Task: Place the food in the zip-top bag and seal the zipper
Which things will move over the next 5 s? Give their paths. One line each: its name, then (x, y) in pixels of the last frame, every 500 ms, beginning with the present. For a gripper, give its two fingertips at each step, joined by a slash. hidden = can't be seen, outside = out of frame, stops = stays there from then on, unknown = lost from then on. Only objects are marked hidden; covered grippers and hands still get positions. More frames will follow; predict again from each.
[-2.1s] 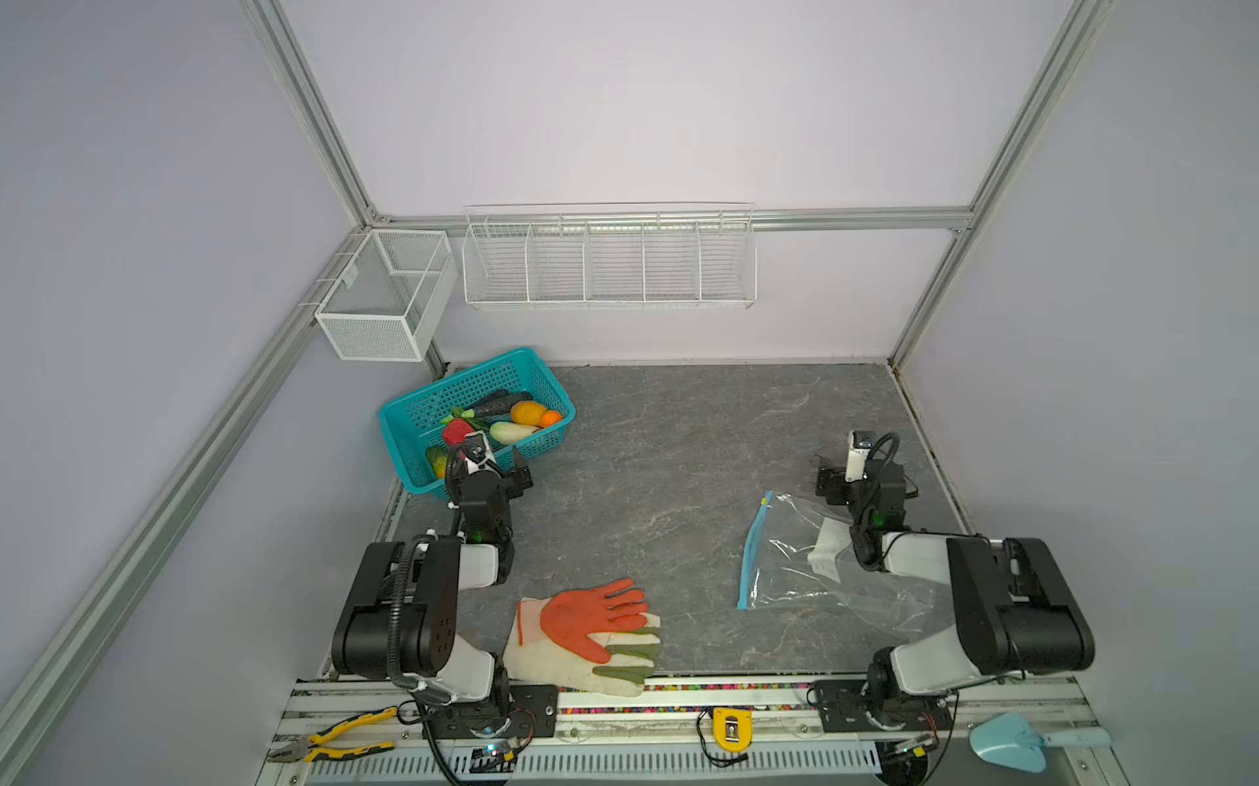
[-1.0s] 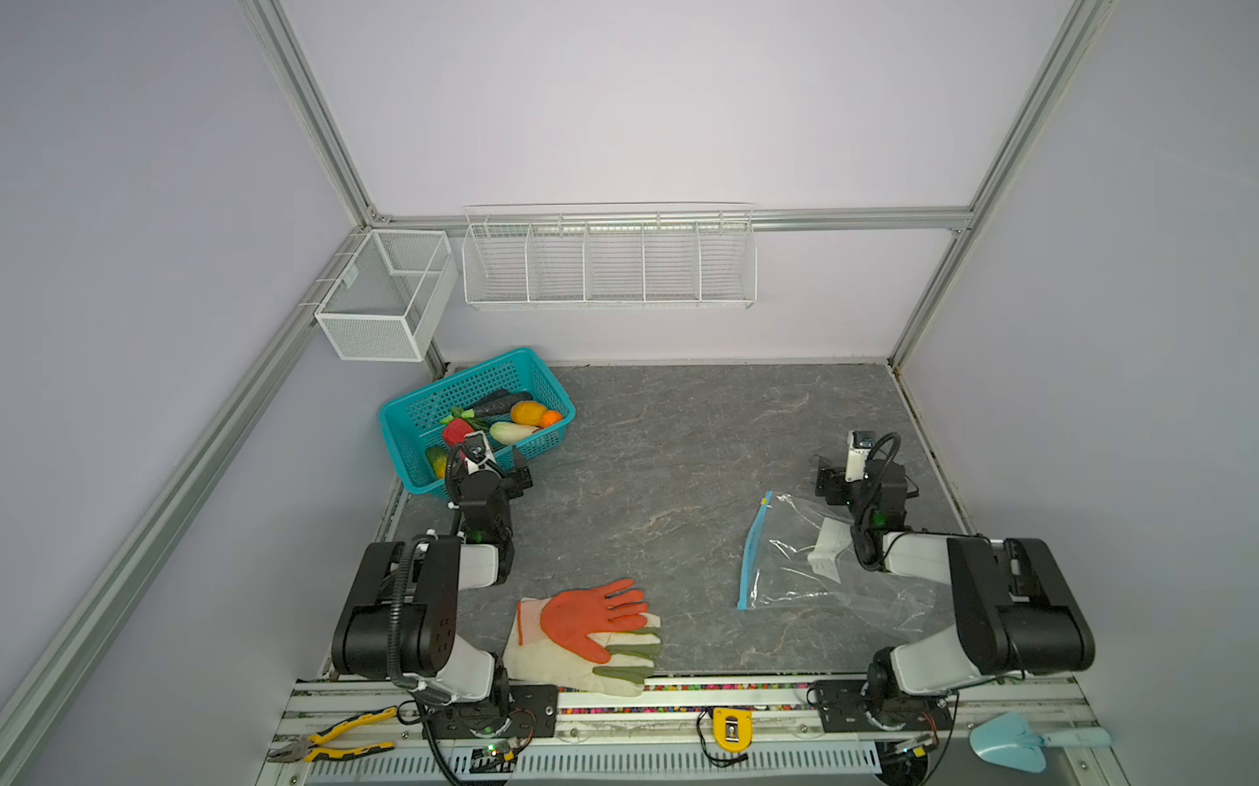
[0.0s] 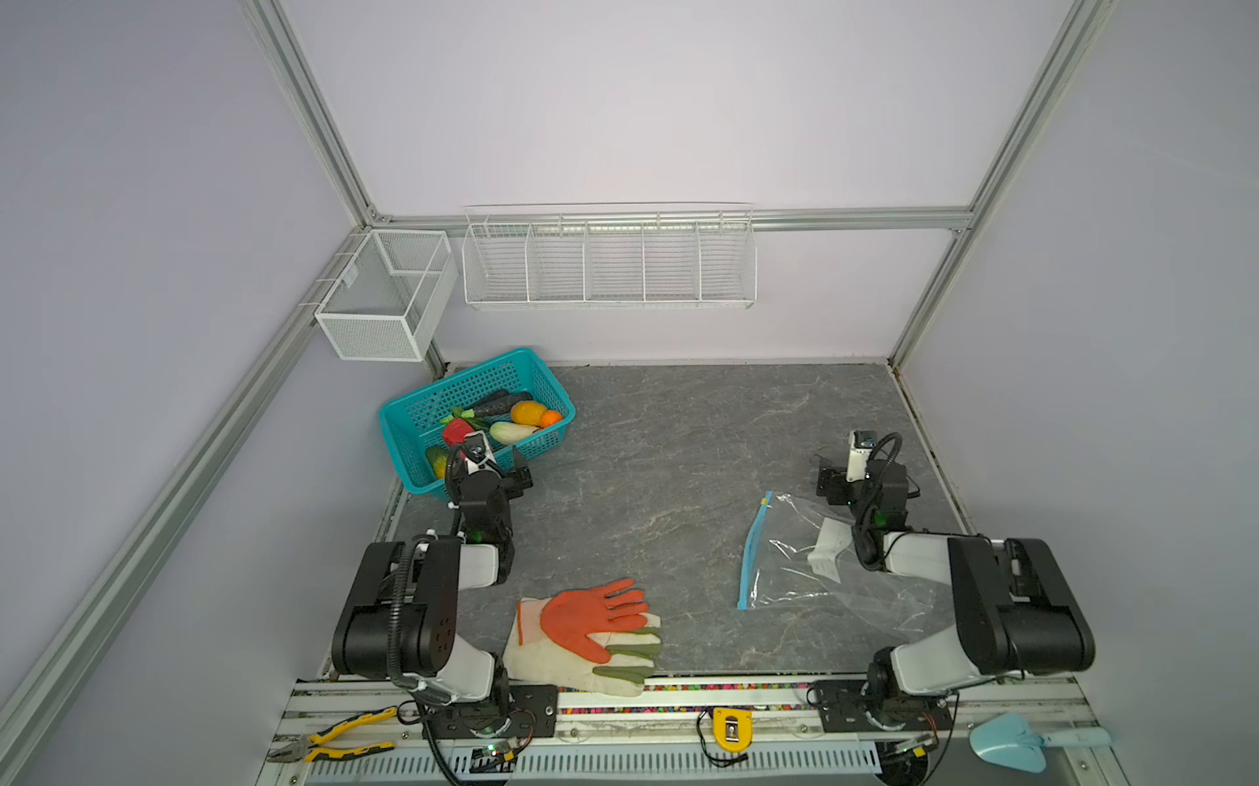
left gripper: (468, 448)/(510, 448) (468, 448)/(510, 448) (473, 437)/(513, 437) (488, 417)/(525, 422) (524, 396)/(553, 414) (539, 383)/(562, 402) (547, 383)/(566, 400) (553, 386)/(571, 399) (564, 392)/(575, 401) (575, 394)/(585, 402) (587, 397)/(595, 403)
right gripper: (822, 466)/(862, 462) (822, 466)/(862, 462) (826, 461)/(859, 452) (814, 459)/(834, 441) (754, 472)/(753, 445) (711, 475)/(704, 448) (705, 475)/(697, 447) stops

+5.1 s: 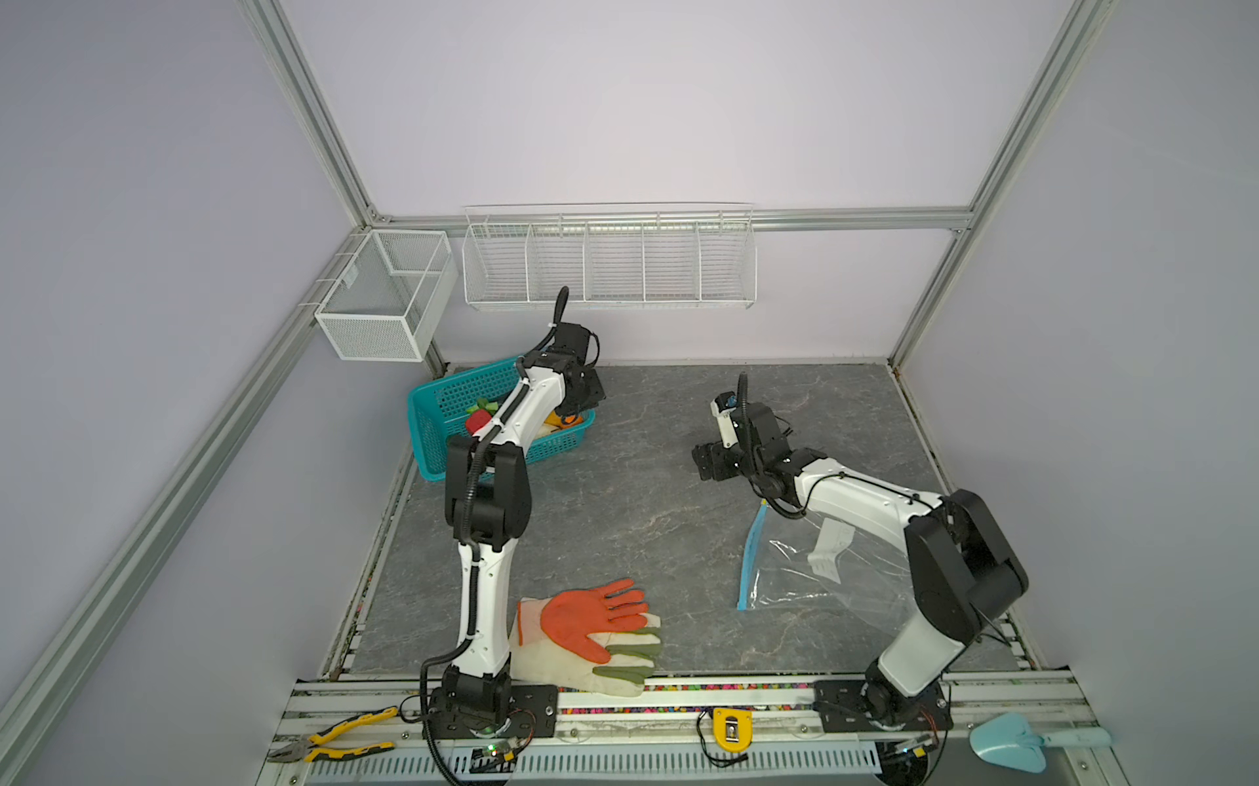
teal basket of vegetables: (502, 415) (529, 413) (548, 413) (560, 414) (569, 415) (577, 417) (579, 416) (580, 415) (583, 408) stops
left gripper: (588, 397)/(596, 403) (616, 402)/(624, 408) (634, 410)/(641, 415) (639, 413)/(643, 423) (636, 414)/(636, 431) (619, 418)/(614, 443) (584, 424)/(575, 451) (566, 426)/(557, 452) (575, 420)/(564, 443) (591, 415)/(581, 437) (604, 416)/(593, 437)
right gripper: (702, 477)/(692, 448) (702, 477)/(692, 448) (702, 476)/(692, 447) (700, 476)/(690, 447) (696, 478)/(686, 450) (691, 481)/(680, 454) (681, 484)/(668, 459) (671, 485)/(657, 461) (666, 484)/(652, 459) (662, 474)/(650, 448) (670, 470)/(660, 443)

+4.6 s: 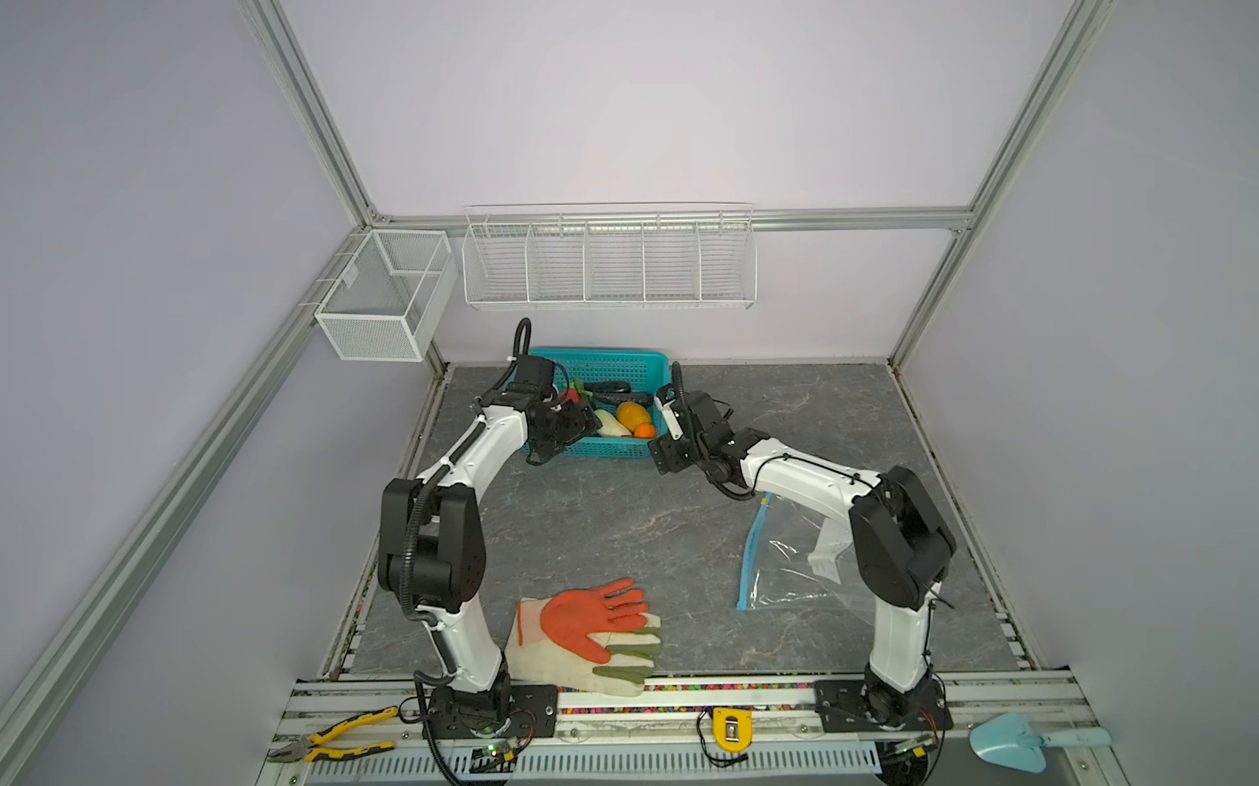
clear zip-top bag with blue zipper: (836, 562) (836, 562) (836, 562) (836, 562) (836, 562) (830, 558) (813, 539) (796, 520) stops
left gripper: (594, 415)/(584, 436) (606, 417)/(595, 437) (630, 422)/(619, 441) (710, 450)/(706, 467) (759, 491)/(759, 505) (755, 500)/(752, 513) (735, 497)/(732, 510) (723, 495)/(721, 507) (748, 495)/(744, 505) (755, 507)/(751, 517) (755, 514)/(751, 522)
right gripper: (661, 472)/(649, 446) (672, 469)/(662, 443) (697, 476)/(690, 448) (772, 522)/(772, 488) (808, 555)/(816, 521) (799, 551)/(809, 518) (775, 530)/(782, 497) (755, 512)/(759, 479) (761, 520)/(765, 486) (771, 523)/(779, 489) (773, 523)/(781, 489)

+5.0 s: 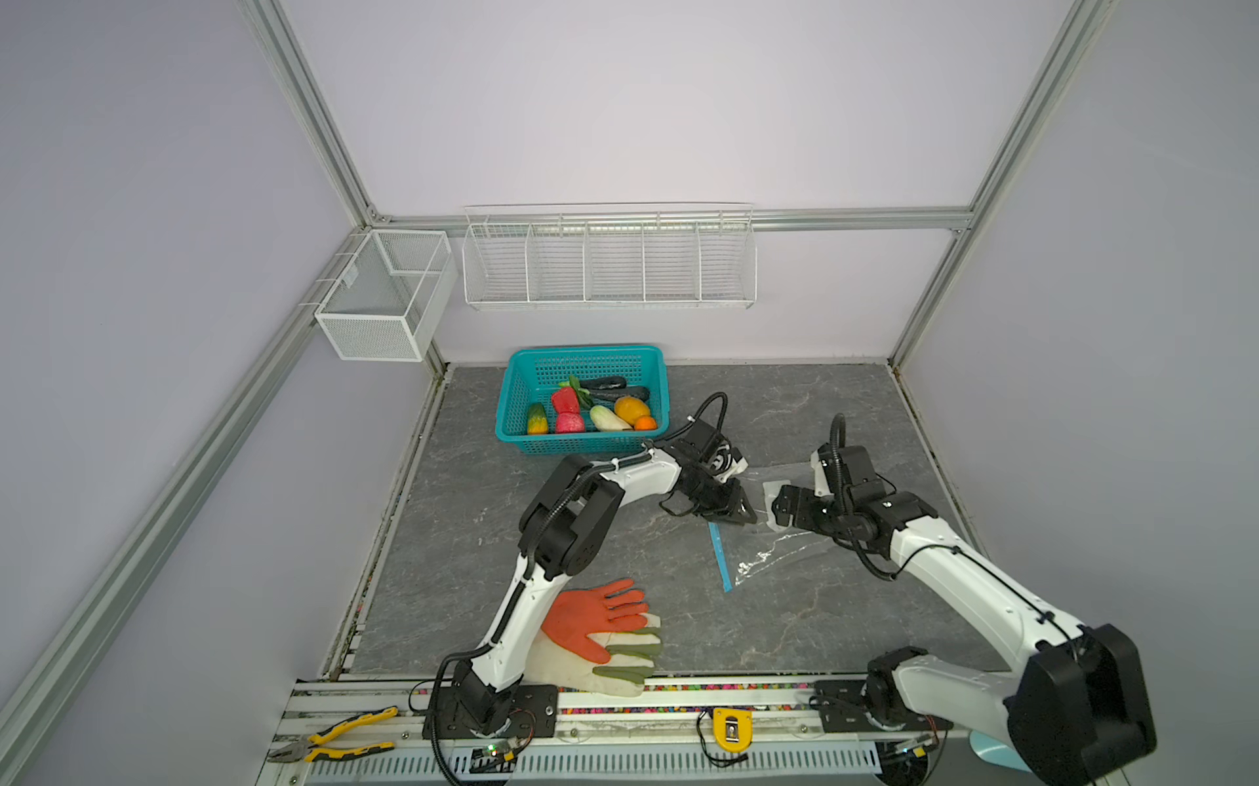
clear zip-top bag with blue zipper: (791, 517) (791, 517) (791, 517) (791, 517) (791, 517) (791, 517) (790, 514) (791, 513) (793, 510) (791, 495) (787, 484)
left gripper: (755, 515)/(751, 523) (751, 504)/(745, 514) (691, 486)/(687, 496) (661, 489)/(653, 499) (657, 491)/(651, 499) (657, 491)/(651, 499) (658, 493)/(653, 499) (659, 493)/(654, 499) (666, 488)/(661, 496) (689, 475)/(684, 484) (707, 466)/(703, 476)
right gripper: (773, 523)/(781, 489) (761, 527)/(766, 493) (730, 525)/(727, 490) (702, 522)/(694, 492) (698, 533)/(690, 507) (696, 532)/(690, 511) (695, 530)/(690, 510) (697, 528)/(693, 511) (705, 519)/(701, 508) (719, 496)/(717, 488) (724, 479)/(724, 473)

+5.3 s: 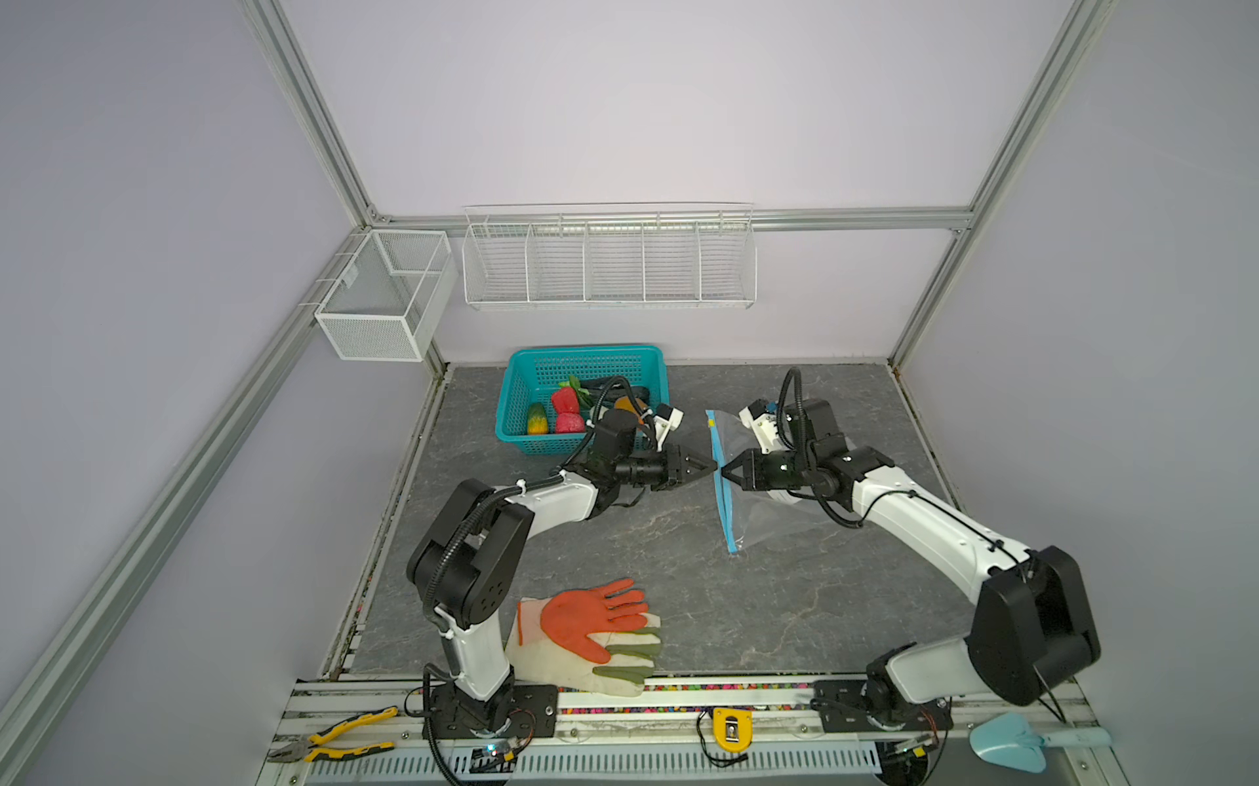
right gripper: (722, 474)/(722, 468) (718, 470)/(718, 466) (715, 468)/(715, 462) (727, 476)/(724, 466) (735, 498)/(728, 479) stops

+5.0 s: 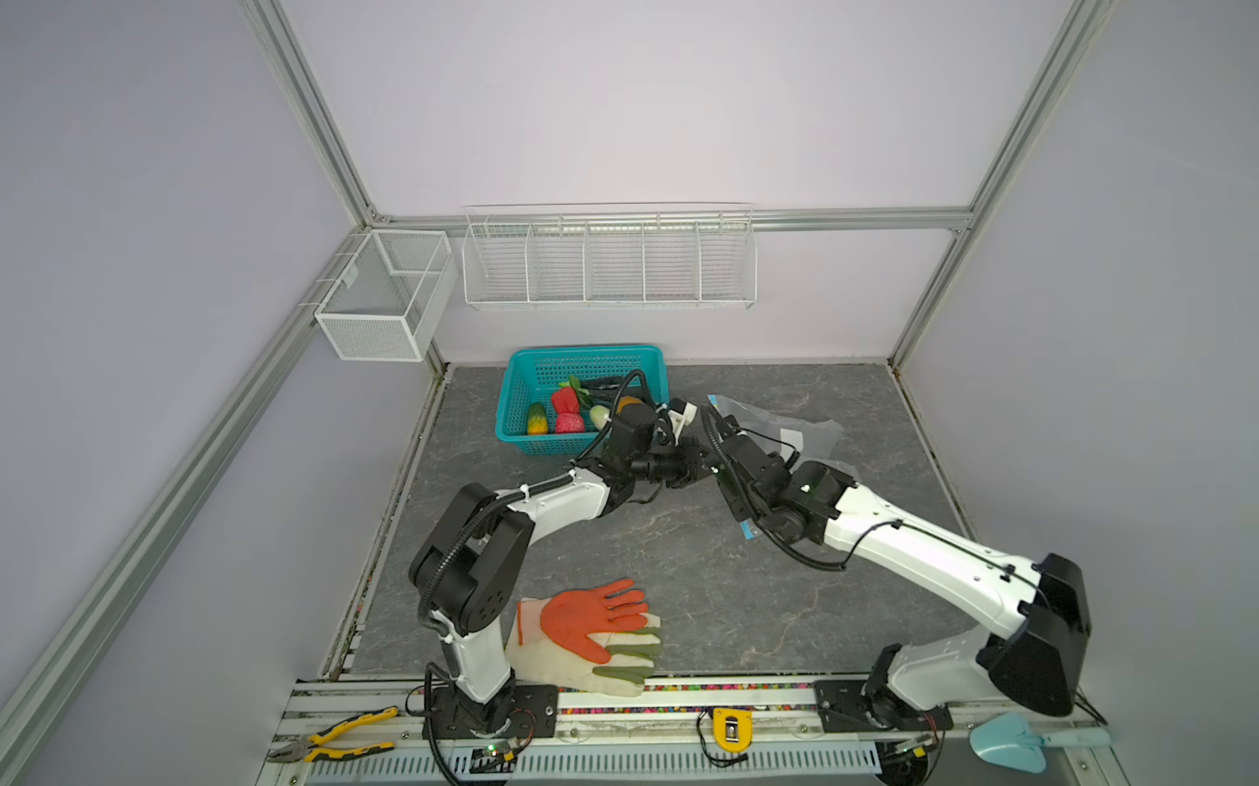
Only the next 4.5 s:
right gripper: (730, 497)/(720, 477) (698, 489)/(692, 472) (689, 482)/(686, 467) (685, 476)/(683, 464) (681, 471)/(680, 461) (685, 455)/(684, 446) (689, 442)/(689, 435) stops

